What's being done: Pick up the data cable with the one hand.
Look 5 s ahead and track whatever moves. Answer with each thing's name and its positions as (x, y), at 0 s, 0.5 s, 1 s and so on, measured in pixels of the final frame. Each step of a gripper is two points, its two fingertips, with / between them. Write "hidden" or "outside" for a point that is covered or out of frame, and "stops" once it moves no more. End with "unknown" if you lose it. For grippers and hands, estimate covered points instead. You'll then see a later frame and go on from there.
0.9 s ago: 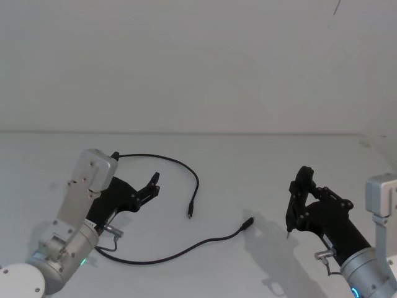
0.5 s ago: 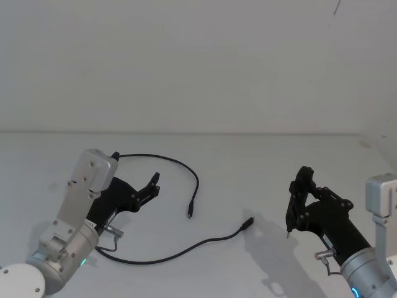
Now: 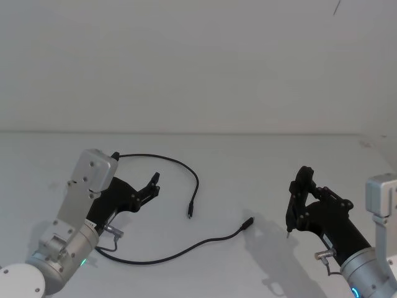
black data cable: (150, 209) (150, 209) (150, 209) (150, 209) (150, 209) (150, 209) (150, 209) (149, 208) (148, 206) (146, 204) (148, 199)
black tester screwdriver: (298, 198) (298, 198) (298, 198) (298, 198) (298, 198) (298, 198) (298, 198) (298, 198) (298, 198) (299, 194) (300, 164)
robot's left gripper: (119, 152)/(158, 173) (127, 153)/(165, 177) (151, 163)/(184, 192) (174, 185)/(200, 218) (186, 206)/(209, 239) (190, 215)/(212, 246) (191, 218)/(214, 248) (196, 224)/(210, 243) (200, 231)/(204, 236) (201, 230)/(203, 232) (205, 216)/(206, 218)
robot's right gripper: (294, 181)/(306, 178) (294, 181)/(306, 178) (294, 181)/(306, 178) (294, 181)/(306, 178) (294, 181)/(306, 178) (294, 181)/(306, 178) (294, 181)/(306, 178) (294, 181)/(306, 178) (294, 181)/(306, 178) (295, 177)/(307, 174) (298, 146)/(310, 143)

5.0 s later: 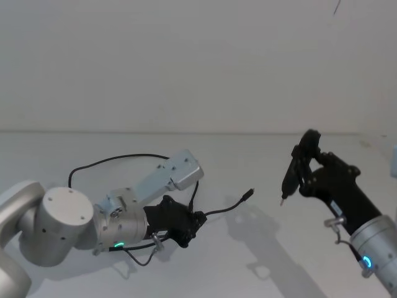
black data cable: (148, 199) (152, 191) (153, 187) stops
black tester screwdriver: (300, 164) (305, 142) (316, 124) (323, 108) (319, 108) (318, 106) (317, 106) (314, 107) (312, 109) stops
robot's left gripper: (205, 216)/(206, 218) (210, 194)/(211, 196) (209, 186)/(210, 189) stops
robot's right gripper: (298, 146)/(310, 143) (304, 122)/(316, 120) (318, 104)/(329, 103) (325, 88)/(338, 87) (321, 89)/(333, 88) (321, 88)/(332, 88) (319, 89)/(330, 88) (316, 90)/(327, 89) (314, 91)/(326, 89) stops

